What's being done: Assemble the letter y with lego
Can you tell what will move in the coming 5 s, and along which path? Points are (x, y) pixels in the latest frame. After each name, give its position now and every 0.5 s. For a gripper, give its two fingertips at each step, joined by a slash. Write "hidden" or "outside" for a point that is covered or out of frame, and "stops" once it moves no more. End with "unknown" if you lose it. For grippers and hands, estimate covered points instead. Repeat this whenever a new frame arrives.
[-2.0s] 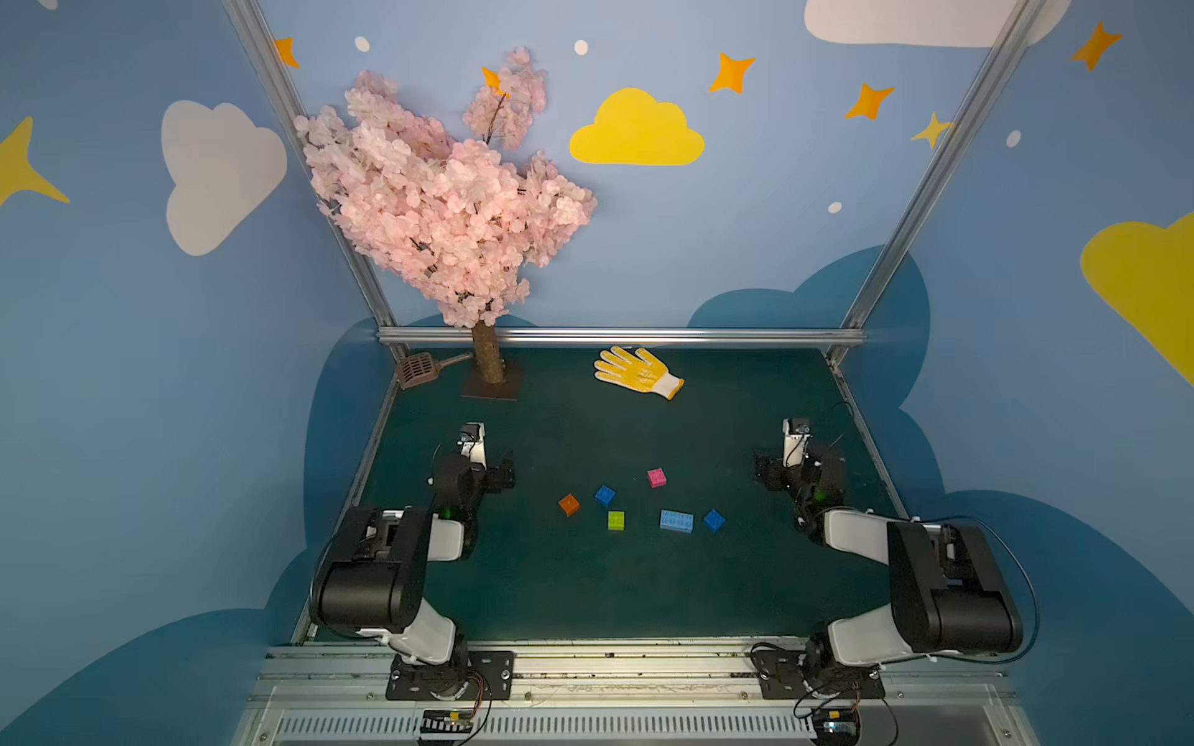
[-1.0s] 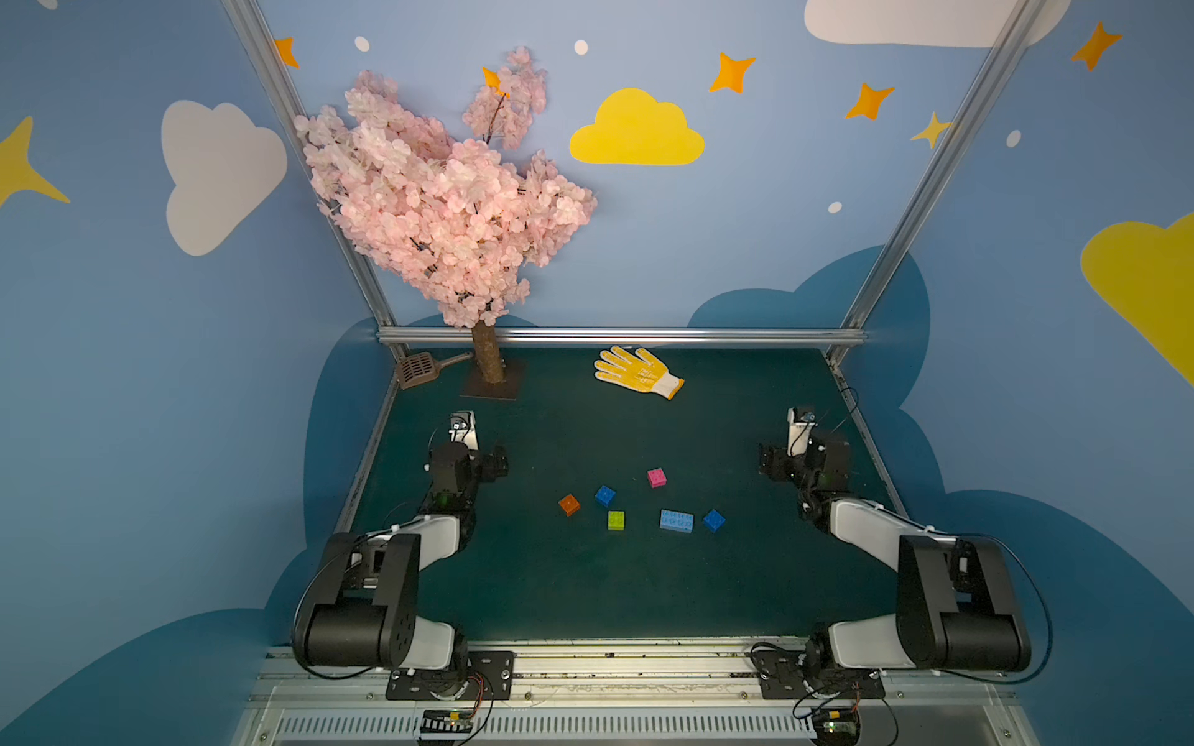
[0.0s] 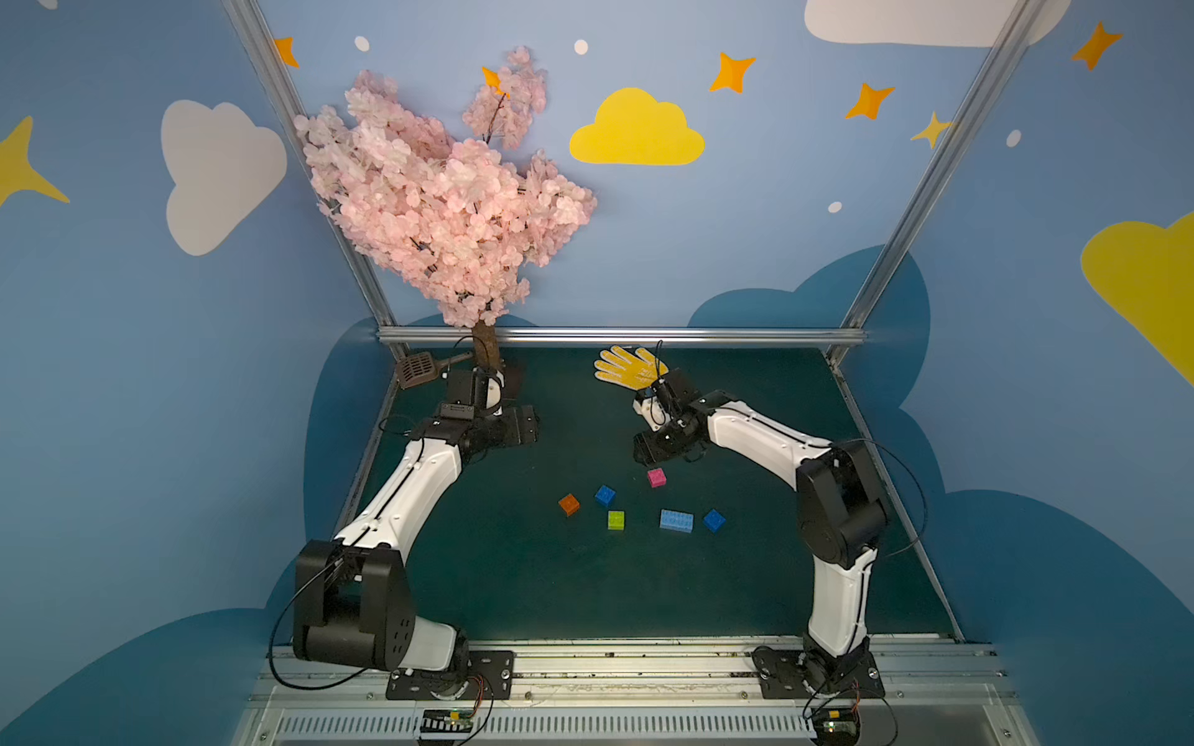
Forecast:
pink square brick: (657, 477) (657, 477) (660, 479) (662, 477) hidden (692, 547) (675, 539) (663, 529) hidden hidden (660, 494)
right gripper: (640, 461)/(636, 440) (651, 477)/(644, 459) (657, 483)/(662, 470) (659, 483)/(666, 472) (676, 518)/(687, 507) (687, 549)/(698, 539) (669, 541)/(680, 532) (657, 530)/(669, 521) (648, 490)/(659, 480) (653, 492)/(664, 483) (655, 498)/(664, 487)

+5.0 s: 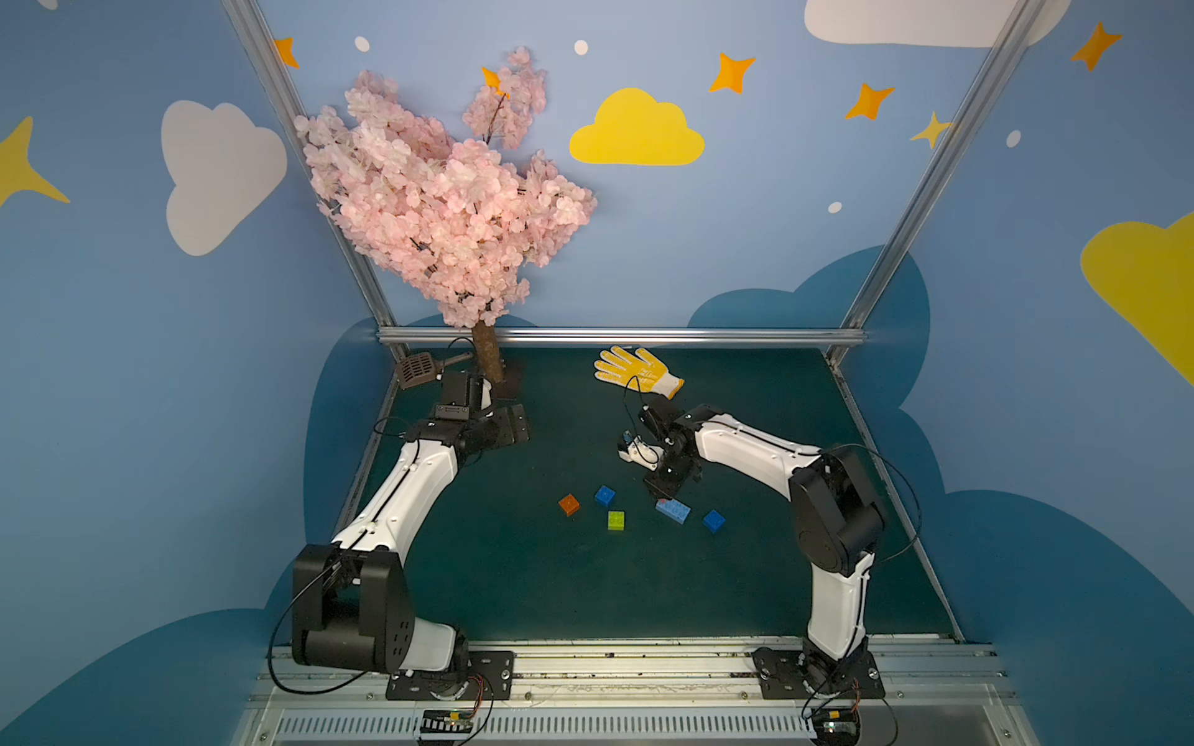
right gripper: (655, 498)/(664, 487) (655, 500)/(664, 489) (655, 502)/(664, 490) (655, 502)/(664, 490) (640, 489)/(649, 477) (640, 496)/(649, 485) (656, 494)/(674, 482) (699, 514)/(720, 503) (707, 521)/(726, 510) stops

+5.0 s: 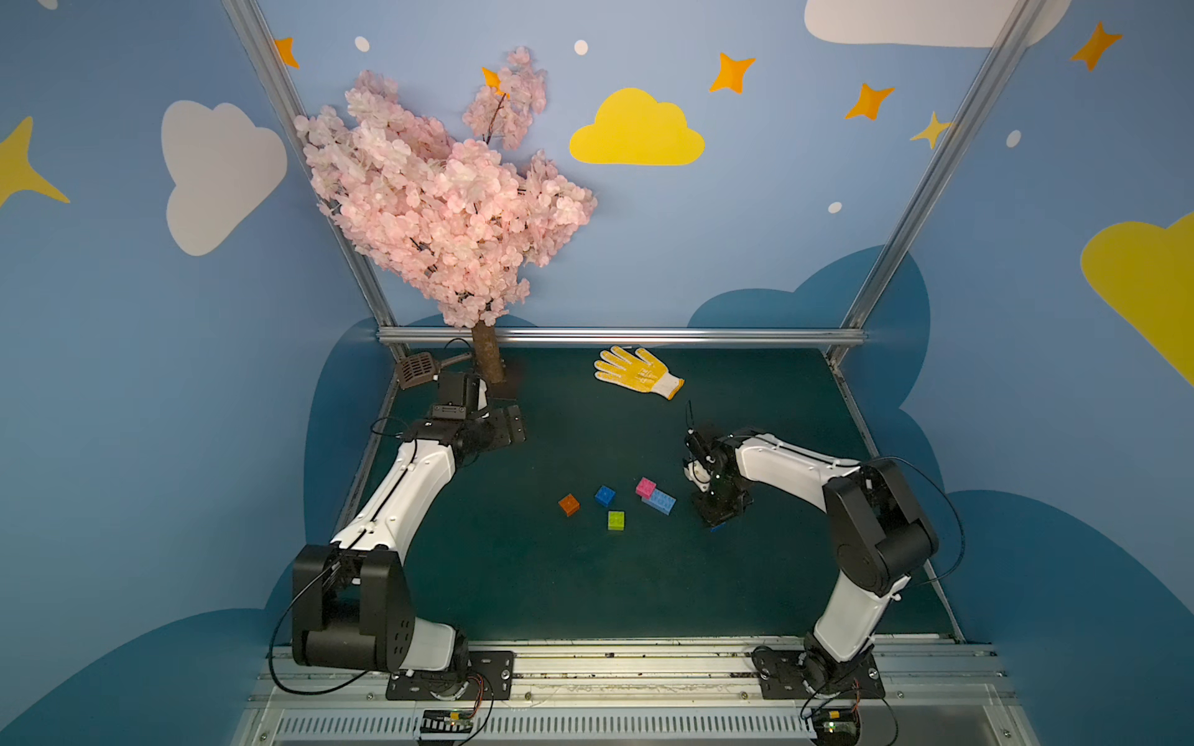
right gripper: (709, 524)/(720, 513) (689, 505)/(700, 494) (680, 507)/(690, 495) (674, 513)/(683, 502) (670, 512)/(680, 500) stops

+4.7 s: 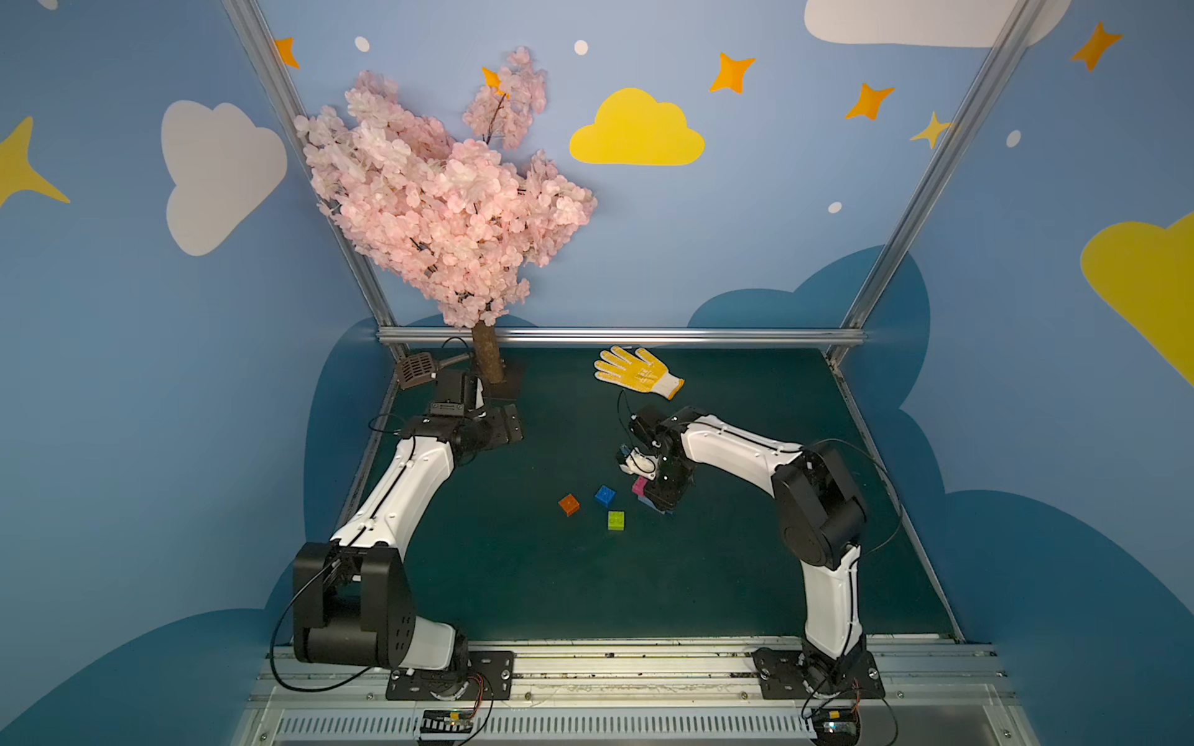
blue square brick: hidden hidden hidden hidden hidden (673, 502) (675, 498) (702, 478) (738, 464) stops
left gripper: (515, 408)/(520, 438) (514, 408)/(519, 438) (513, 408)/(519, 438) (513, 408)/(519, 438) (513, 408)/(519, 438) (513, 408)/(519, 438) (528, 413)/(532, 443) (588, 447)/(587, 477) (643, 500)/(625, 518) (641, 521)/(601, 518) (649, 522)/(610, 518)
right gripper: (662, 509)/(674, 498) (666, 507)/(677, 496) (668, 505)/(679, 494) (668, 505)/(679, 494) (663, 503)/(675, 490) (654, 501)/(668, 487) (656, 498)/(667, 485) (684, 477)/(696, 464) (720, 462)/(733, 449) stops

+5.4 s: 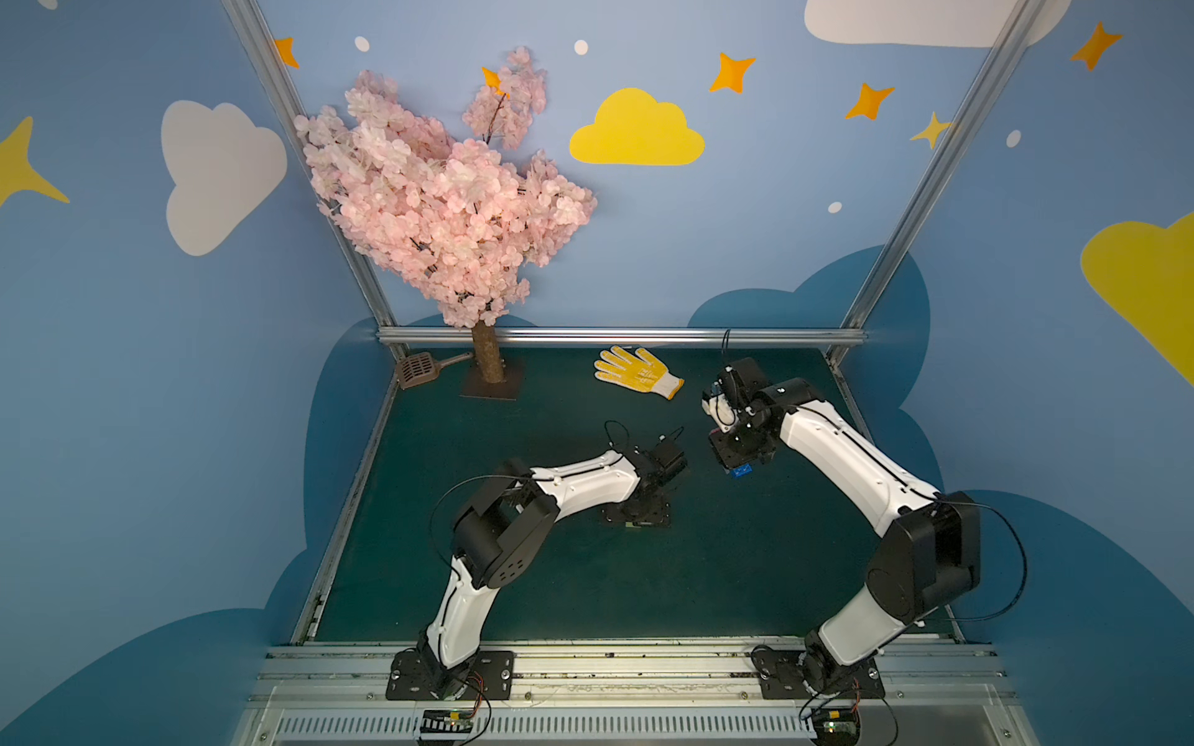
pink square brick: hidden (667, 464) (625, 501) (619, 511) stops
blue square brick: (741, 468) (697, 487) (660, 510) (655, 515) stops
left gripper: (659, 522)/(614, 518) (593, 462)/(573, 470) (524, 421)/(529, 441) (518, 423)/(524, 441) stops
right gripper: (722, 464)/(735, 451) (679, 487)/(688, 473) (642, 517)/(647, 501) (636, 524)/(640, 507) stops

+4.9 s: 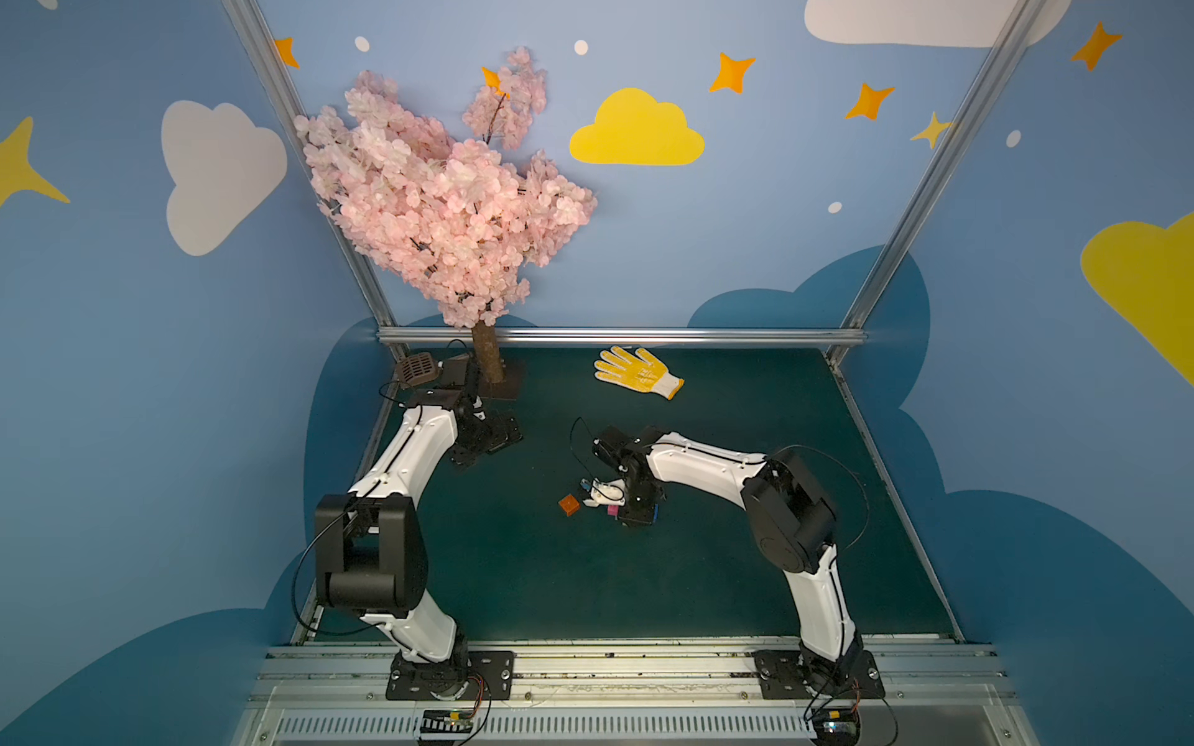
pink square brick: (614, 509) (614, 508) (613, 506) (613, 505) (612, 503) (612, 502) (642, 458) (685, 438) stops
blue square brick: (649, 515) (649, 513) (649, 512) (649, 512) (649, 511) (649, 509) (677, 476) (714, 464) stops
blue square brick: hidden hidden hidden hidden (604, 496) (604, 496) (604, 496) (604, 496) (604, 496) (610, 502) (621, 520)
left gripper: (513, 421)/(519, 440) (513, 421)/(519, 440) (513, 421)/(519, 440) (513, 421)/(519, 440) (513, 421)/(519, 440) (513, 421)/(519, 440) (554, 444)/(551, 461) (623, 483)/(586, 481) (619, 489)/(588, 489) (621, 496)/(597, 496) (632, 515)/(610, 513)
right gripper: (631, 522)/(634, 505) (631, 522)/(634, 505) (630, 521)/(634, 504) (629, 520)/(634, 503) (629, 518)/(634, 501) (629, 517)/(634, 500) (655, 479)/(663, 464) (696, 463)/(707, 449) stops

